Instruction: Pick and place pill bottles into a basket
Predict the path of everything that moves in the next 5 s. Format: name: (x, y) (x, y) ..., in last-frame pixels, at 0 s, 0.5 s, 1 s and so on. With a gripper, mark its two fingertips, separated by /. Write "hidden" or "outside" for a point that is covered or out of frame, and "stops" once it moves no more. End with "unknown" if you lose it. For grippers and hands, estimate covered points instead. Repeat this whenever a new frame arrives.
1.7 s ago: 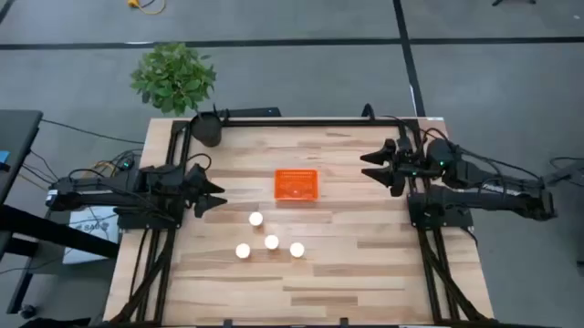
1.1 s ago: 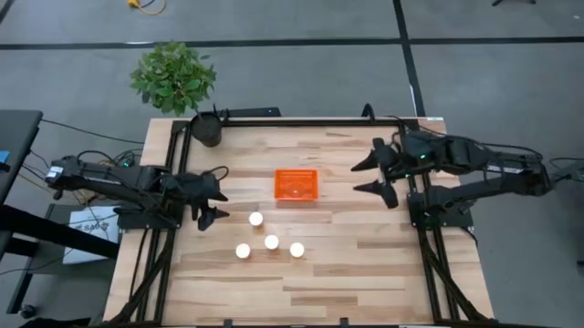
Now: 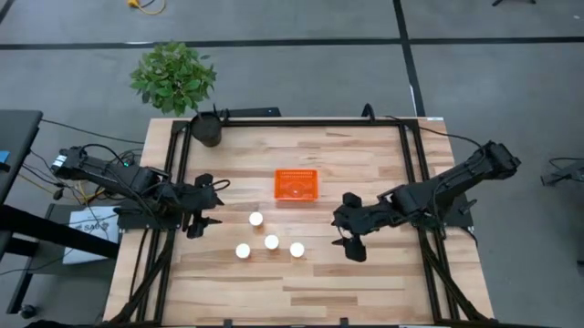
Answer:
robot's right gripper: (332, 243)/(332, 226) (323, 253)/(323, 235) (310, 259)/(309, 241) (306, 263)/(304, 246) (302, 256)/(301, 238) (303, 255)/(300, 238) (304, 253)/(300, 236) (306, 255)/(302, 238) (302, 257)/(299, 239) (301, 255)/(298, 238) (297, 255)/(295, 238)

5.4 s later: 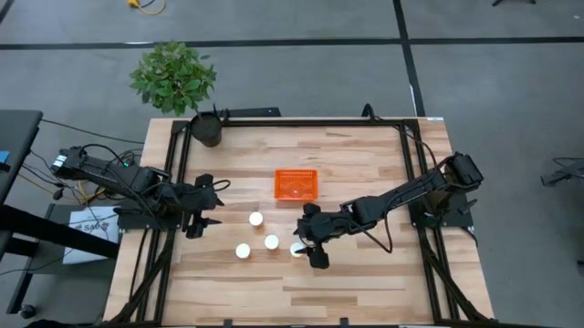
robot's right gripper: (295, 252)/(294, 235) (301, 252)/(298, 235) (307, 252)/(302, 235) (310, 251)/(306, 234) (307, 256)/(301, 239) (305, 252)/(299, 235) (306, 256)/(302, 239) (304, 255)/(299, 238) (303, 256)/(298, 240) (303, 256)/(298, 239) (308, 256)/(302, 240)

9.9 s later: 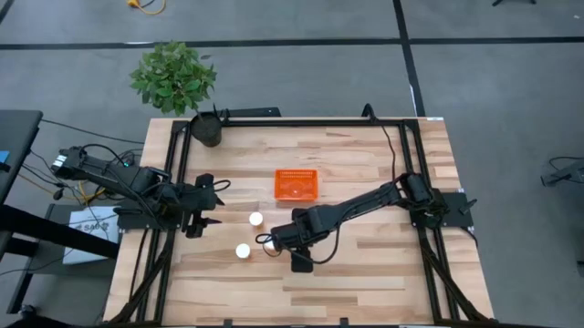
robot's right gripper: (296, 253)/(296, 240) (299, 239)/(300, 226) (296, 225)/(298, 213) (287, 199)/(290, 188) (285, 184)/(288, 174) (287, 184)/(290, 174) (285, 187)/(289, 177) (283, 188)/(287, 177) (284, 195)/(288, 185) (285, 197)/(289, 184) (284, 195)/(288, 180)

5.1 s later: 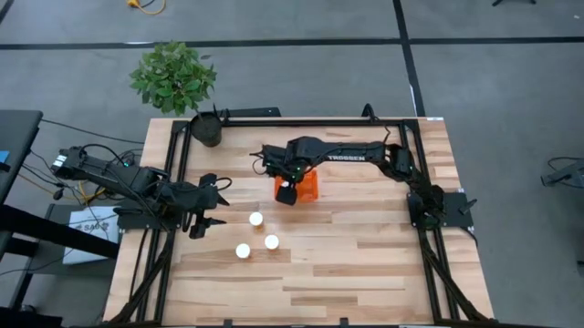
robot's left gripper: (230, 206)/(227, 222) (230, 206)/(227, 222) (239, 218)/(236, 234) (239, 237)/(235, 251) (246, 234)/(242, 251) (243, 245)/(238, 262) (243, 248)/(237, 264) (247, 238)/(240, 258) stops
robot's right gripper: (285, 194)/(290, 179) (299, 200)/(305, 183) (311, 192)/(321, 172) (330, 188)/(339, 166) (334, 188)/(341, 164) (343, 184)/(350, 160) (343, 184)/(349, 160) (343, 184)/(349, 160) (343, 184)/(349, 159) (343, 182)/(349, 158) (341, 175)/(348, 152)

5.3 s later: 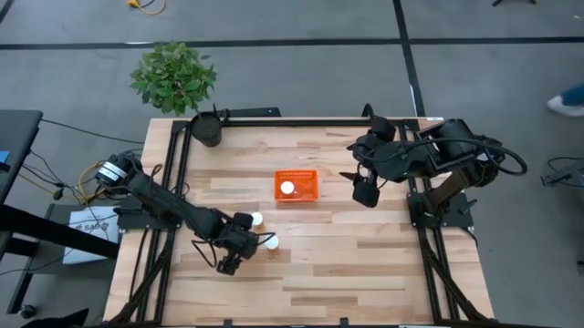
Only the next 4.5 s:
white-capped pill bottle: hidden hidden hidden hidden hidden hidden hidden (277, 179) (277, 162) (277, 156)
robot's left gripper: (249, 240)/(242, 260) (250, 243)/(244, 259) (249, 245)/(244, 258) (248, 246)/(244, 257) (248, 246)/(244, 257) (255, 231)/(251, 243) (270, 203)/(268, 216) (278, 171)/(278, 183) (277, 154)/(277, 166) (278, 148)/(278, 159)
robot's right gripper: (341, 173)/(348, 150) (341, 173)/(348, 150) (341, 174)/(348, 150) (350, 207)/(346, 183) (350, 207)/(346, 183) (353, 204)/(348, 180) (366, 187)/(361, 162) (366, 173)/(362, 149) (361, 151)/(359, 128) (353, 142)/(352, 121)

